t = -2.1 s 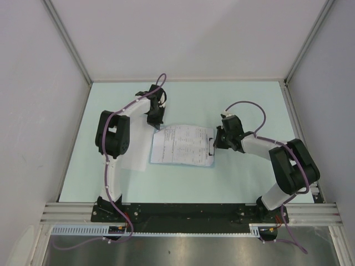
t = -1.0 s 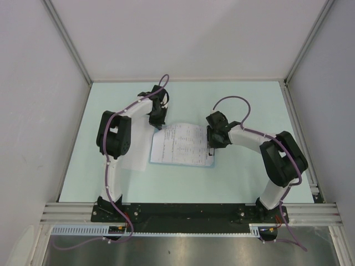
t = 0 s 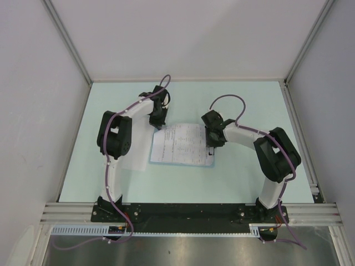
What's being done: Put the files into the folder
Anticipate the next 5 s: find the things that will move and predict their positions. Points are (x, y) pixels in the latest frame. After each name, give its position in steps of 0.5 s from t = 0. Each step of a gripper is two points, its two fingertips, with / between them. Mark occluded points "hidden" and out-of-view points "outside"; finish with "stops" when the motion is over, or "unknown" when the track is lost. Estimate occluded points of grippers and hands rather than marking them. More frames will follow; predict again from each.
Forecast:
blue clipboard: (183, 146) (183, 144) (183, 143) (183, 143) (183, 143) (184, 142) (185, 143) (192, 145) stops
printed form sheet: (183, 144) (183, 143) (182, 142) (180, 142) (181, 141) (183, 141) (185, 143) (192, 144) stops
robot's left gripper: (160, 129)/(160, 129) (159, 129)/(159, 129) (154, 128)/(154, 128) (152, 128)/(152, 128) (152, 125)/(159, 128) (144, 111)/(161, 117) (147, 111)/(165, 115) (128, 125)/(148, 123) (119, 137)/(130, 124) (117, 141)/(125, 126) (117, 142)/(124, 126)
robot's right gripper: (210, 146)/(214, 146) (210, 143)/(214, 143) (211, 142)/(215, 142) (211, 141)/(215, 142) (211, 141)/(215, 141) (211, 141)/(215, 141) (208, 140)/(217, 141) (203, 137)/(218, 135) (158, 126)/(171, 127) (139, 133)/(153, 134) (136, 135)/(151, 136)

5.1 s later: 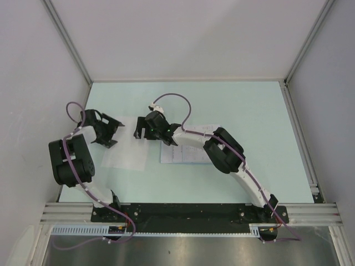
text sheet with blank back: (129, 142) (130, 144) (134, 143) (137, 142) stops
robot's left gripper: (117, 142)/(124, 126) (118, 143)/(125, 127) (120, 133)/(127, 119) (123, 139)/(131, 124) (123, 139)/(130, 124) (123, 139)/(130, 124) (122, 140)/(131, 126) (125, 151)/(135, 137) stops
robot's right gripper: (135, 135)/(150, 136) (134, 138)/(148, 136) (146, 118)/(160, 113) (144, 124)/(159, 118) (141, 127)/(156, 123) (136, 130)/(150, 128) (145, 138)/(160, 134) (153, 146)/(168, 143) (148, 157)/(162, 154) (147, 154)/(161, 155) (143, 153)/(157, 155)

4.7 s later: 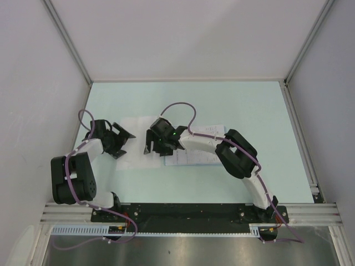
text sheet with blank back: (139, 142) (137, 141) (134, 140) (133, 140) (134, 142) (138, 143) (152, 132) (179, 129) (183, 144) (180, 150) (178, 151)
robot's left gripper: (126, 152)/(134, 137) (126, 152)/(134, 137) (126, 152)/(135, 137) (127, 152)/(136, 137) (128, 153)/(137, 138) (128, 155)/(137, 141) (119, 133)/(132, 121) (130, 132)/(142, 122) (140, 157)/(149, 145) (146, 155)/(156, 143) (157, 154)/(161, 148)
robot's right gripper: (145, 153)/(160, 155) (140, 153)/(155, 155) (137, 147)/(152, 146) (138, 143)/(150, 142) (138, 141)/(147, 142) (143, 141)/(149, 143) (161, 141)/(161, 141) (191, 128)/(191, 128) (182, 165)/(182, 165) (178, 164)/(178, 164) (176, 167)/(177, 166)

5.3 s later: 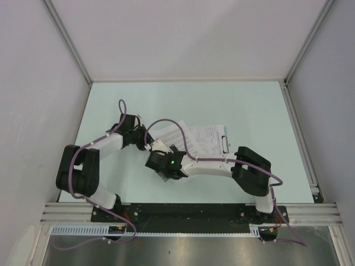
text sheet with blank back: (177, 152) (176, 160) (179, 160) (179, 160) (179, 162) (180, 162) (182, 158) (185, 154) (187, 152) stops
robot's left gripper: (158, 146)/(158, 145) (156, 147)/(156, 147) (165, 146)/(165, 146) (171, 145)/(171, 145) (170, 148)/(170, 148) (170, 148)/(170, 148) (156, 121)/(167, 124) (165, 123)/(179, 126) (172, 142)/(187, 145) (167, 147)/(181, 147) (159, 152)/(173, 150)
robot's right gripper: (168, 172)/(181, 161) (185, 132)/(199, 125) (183, 134)/(189, 123) (181, 138)/(182, 125) (181, 139)/(182, 126) (178, 140)/(177, 134) (181, 133)/(181, 133) (199, 128)/(199, 128) (207, 131)/(217, 133) (207, 133)/(209, 133) (203, 136)/(206, 136)

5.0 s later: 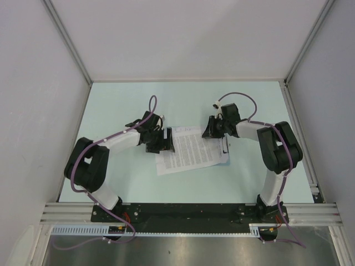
robot's left gripper: (159, 152)/(174, 150) (158, 148)/(173, 146) (158, 147)/(173, 146) (156, 142)/(172, 141) (152, 148)/(168, 148) (152, 146)/(168, 146) (147, 148)/(163, 145) (148, 149)/(164, 145) (154, 144)/(167, 140) (160, 139)/(172, 135) (155, 136)/(171, 132)
robot's right gripper: (203, 136)/(205, 136) (206, 131)/(212, 131) (208, 136)/(214, 136) (209, 132)/(215, 132) (209, 132)/(213, 132) (212, 131)/(212, 131) (210, 134)/(215, 134) (210, 140)/(219, 140) (203, 163)/(213, 162) (206, 161)/(216, 161) (190, 179)/(203, 174)

